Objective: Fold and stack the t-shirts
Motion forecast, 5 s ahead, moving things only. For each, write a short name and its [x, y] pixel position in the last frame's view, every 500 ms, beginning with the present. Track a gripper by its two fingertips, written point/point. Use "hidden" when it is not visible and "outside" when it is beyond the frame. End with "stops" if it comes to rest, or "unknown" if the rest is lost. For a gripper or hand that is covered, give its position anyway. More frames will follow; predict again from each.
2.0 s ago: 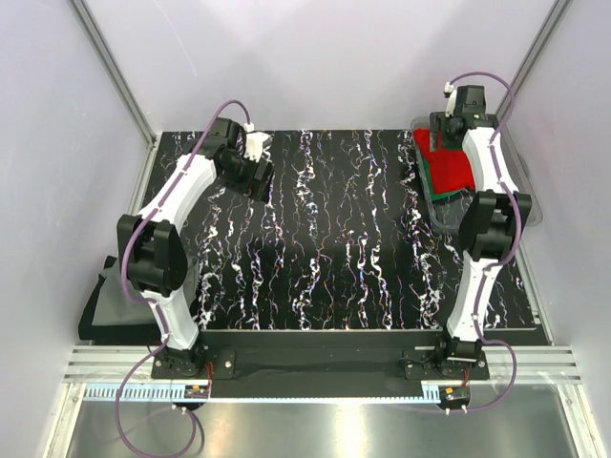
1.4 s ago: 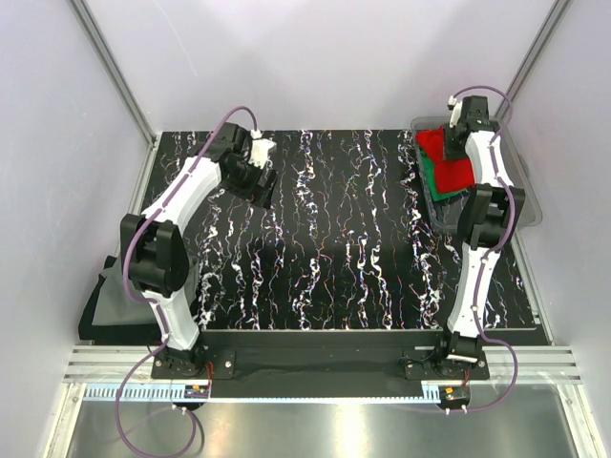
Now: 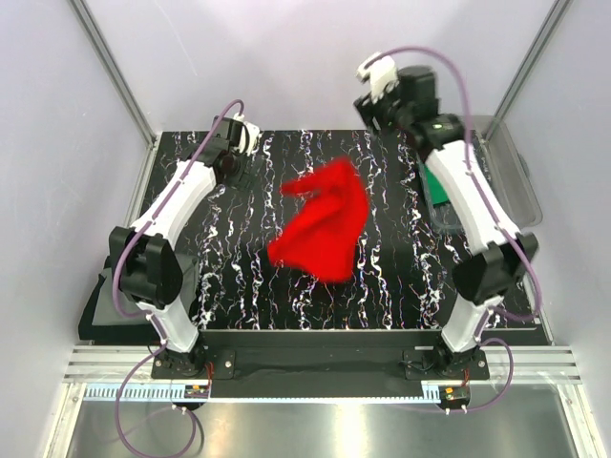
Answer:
red t-shirt: [325, 223] [322, 239] [322, 239] [322, 239] [322, 238] [318, 234] [300, 208] [284, 170] [327, 207] [327, 213] [320, 208]
robot's left gripper: [215, 173]/[244, 187] [206, 181]/[235, 195] [200, 195]/[229, 209] [197, 194]/[227, 206] [197, 194]/[227, 206] [197, 194]/[227, 206] [189, 184]/[220, 194] [176, 179]/[207, 184] [198, 193]/[224, 197] [243, 212]/[262, 221] [249, 211]/[249, 211]
robot's right gripper: [366, 120]/[385, 105] [337, 260]/[338, 246] [313, 280]/[312, 268] [310, 287]/[308, 275] [313, 290]/[310, 276] [312, 279]/[312, 279] [282, 174]/[282, 174] [292, 20]/[292, 20] [394, 214]/[394, 214] [387, 193]/[387, 193] [386, 193]/[386, 193]

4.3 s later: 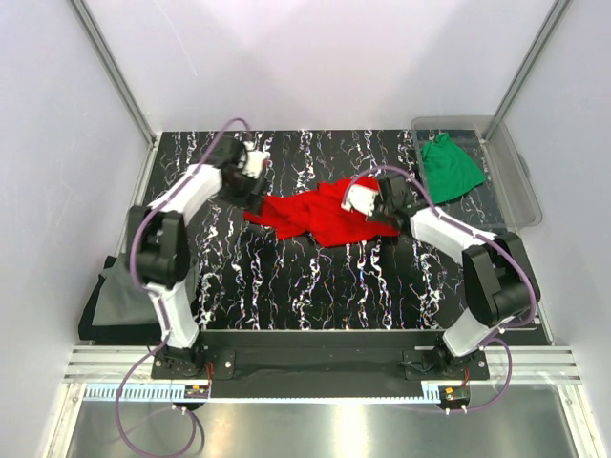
red t-shirt: [327, 213] [327, 213] [311, 202] [316, 234] [341, 219] [341, 216] stops
robot's left gripper: [237, 204]/[259, 214] [251, 212]/[252, 213] [234, 174]/[234, 174] [221, 197]/[221, 197] [224, 172]/[240, 182] [229, 184]/[249, 195] [243, 199]/[255, 206] [240, 200]/[251, 209] [244, 202]/[252, 208] [249, 209]/[250, 209] [246, 197]/[246, 197]
robot's right gripper: [391, 211]/[391, 211] [386, 194]/[386, 194] [393, 167]/[393, 167] [400, 196]/[400, 196] [418, 172]/[433, 164] [373, 200]/[382, 187] [356, 185]/[364, 172] [357, 186]/[365, 173] [357, 186]/[365, 174] [357, 187]/[366, 174] [351, 179]/[360, 167]

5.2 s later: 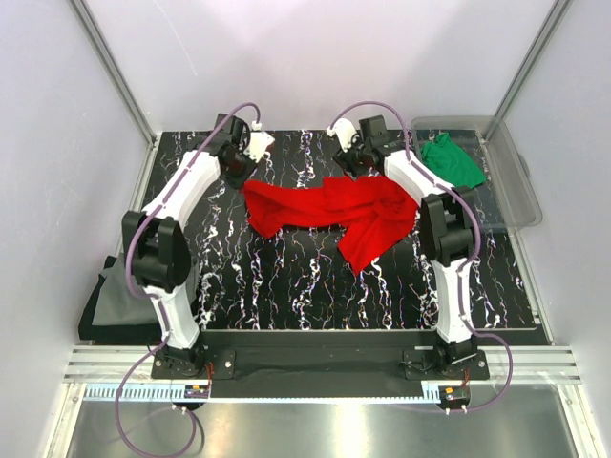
red t-shirt: [341, 213] [343, 212] [343, 212] [342, 210] [340, 207] [331, 167] [323, 146] [323, 162] [324, 156] [321, 120] [329, 135]
robot's left gripper: [242, 187]/[242, 187] [239, 200]/[239, 200] [240, 200]/[240, 200] [240, 201]/[240, 201] [241, 194]/[241, 194] [230, 117]/[230, 117] [185, 83]/[185, 83] [157, 61]/[157, 61] [185, 68]/[185, 68] [171, 54]/[171, 54] [136, 68]/[136, 68]
robot's right gripper: [345, 173]/[355, 161] [333, 173]/[343, 161] [325, 187]/[334, 175] [322, 184]/[330, 174] [332, 171]/[332, 171] [380, 54]/[380, 54] [445, 40]/[445, 40] [482, 17]/[482, 17] [430, 19]/[430, 19] outside [517, 38]/[517, 38]

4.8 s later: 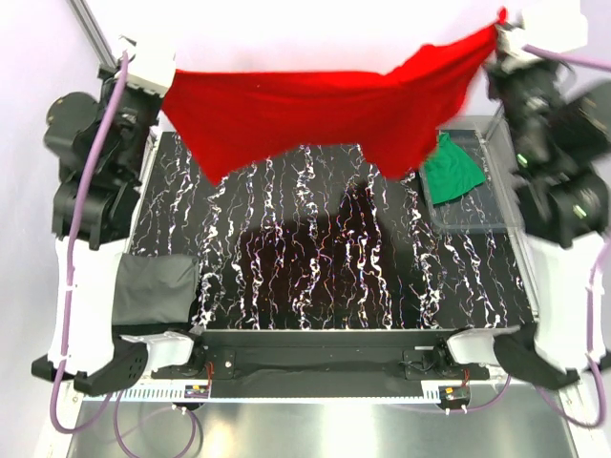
red t-shirt: [323, 107] [340, 181] [322, 246] [314, 228] [314, 222] [314, 219] stops
robot's left gripper: [138, 62]/[138, 62] [127, 66]/[127, 66] [206, 160]/[206, 160] [220, 154]/[220, 154] [221, 145]/[221, 145] [215, 144]/[215, 144] [210, 143]/[210, 143] [206, 141]/[206, 141] [202, 141]/[202, 141] [205, 146]/[205, 146] [203, 150]/[203, 150]
robot's right gripper: [504, 22]/[504, 22] [512, 44]/[512, 44] [393, 118]/[393, 118] [379, 122]/[379, 122] [375, 119]/[375, 119] [376, 116]/[376, 116] [379, 127]/[379, 127] [380, 126]/[380, 126] [380, 121]/[380, 121] [381, 132]/[381, 132] [389, 128]/[389, 128]

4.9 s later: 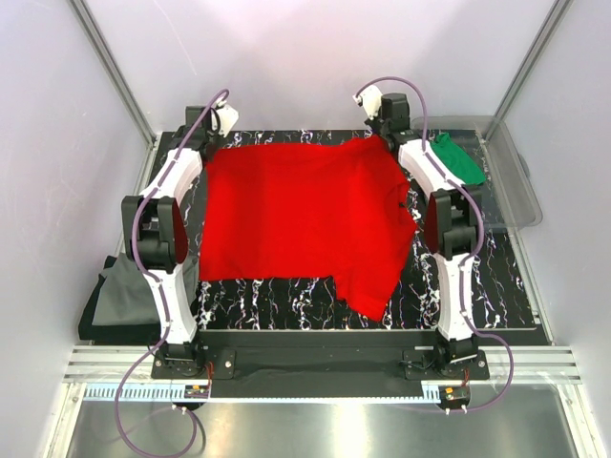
red t-shirt: [310, 218] [311, 220] [311, 222] [311, 228] [311, 233] stops
robot's left gripper: [203, 149]/[203, 149] [203, 153]/[203, 153] [201, 153]/[201, 153] [202, 170]/[202, 170] [202, 181]/[202, 181] [201, 197]/[203, 199] [196, 165]/[201, 168] [214, 192]/[214, 192] [216, 198]/[216, 198] stops
robot's right gripper: [388, 126]/[388, 126] [392, 143]/[392, 143] [392, 144]/[392, 144] [395, 164]/[395, 164] [391, 185]/[391, 185] [392, 199]/[392, 198] [372, 190]/[380, 183] [357, 194]/[363, 186] [358, 193]/[358, 193] [349, 200]/[351, 197] [347, 203]/[352, 196]

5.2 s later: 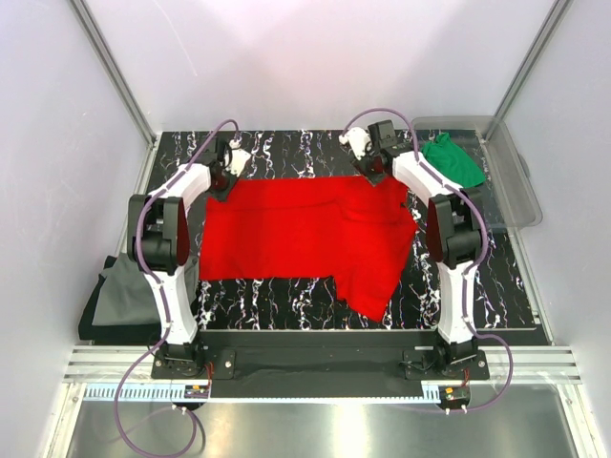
red t-shirt: [313, 233] [313, 230] [311, 220] [310, 212] stops
robot's left gripper: [222, 200]/[222, 200] [220, 191]/[220, 191] [216, 181]/[216, 181] [213, 171]/[219, 175] [199, 144]/[225, 158] [202, 204]/[220, 218] [202, 204]/[220, 218] [202, 204]/[220, 217] [200, 203]/[218, 217] [195, 217]/[206, 228] [200, 231]/[206, 237]
robot's right gripper: [368, 180]/[373, 175] [378, 185]/[382, 181] [383, 171]/[388, 166] [382, 165]/[388, 160] [387, 193]/[395, 180] [386, 285]/[383, 271] [374, 291]/[369, 277] [375, 296]/[370, 284] [372, 292]/[372, 292] [375, 283]/[375, 283] [376, 282]/[376, 282]

